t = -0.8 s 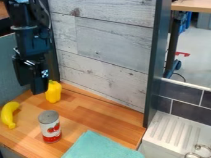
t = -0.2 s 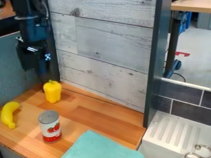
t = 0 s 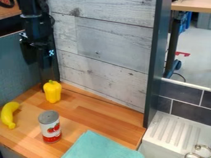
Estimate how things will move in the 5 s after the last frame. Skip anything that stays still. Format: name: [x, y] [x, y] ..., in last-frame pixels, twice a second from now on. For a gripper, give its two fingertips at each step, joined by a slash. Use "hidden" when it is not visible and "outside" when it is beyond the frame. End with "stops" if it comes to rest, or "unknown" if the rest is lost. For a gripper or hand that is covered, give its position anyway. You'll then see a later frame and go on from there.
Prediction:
yellow bell pepper: [53, 92] [53, 92] [53, 92] [53, 92] [54, 92] [47, 94] [34, 98] [22, 104] [15, 118] [10, 126] [10, 130]
black robot gripper: [47, 70]/[32, 63] [51, 75]/[36, 69] [53, 82]/[40, 76] [53, 84]/[44, 79] [52, 85]/[47, 82] [44, 88]/[40, 86] [30, 92]/[26, 90] [17, 97]/[14, 95] [10, 110]/[7, 108] [4, 118]/[1, 116] [5, 123]/[1, 121]

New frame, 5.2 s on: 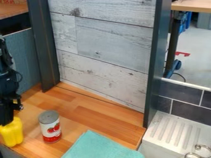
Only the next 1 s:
black robot gripper: [6, 125]/[2, 122] [8, 121]/[0, 116] [11, 111]/[0, 104]

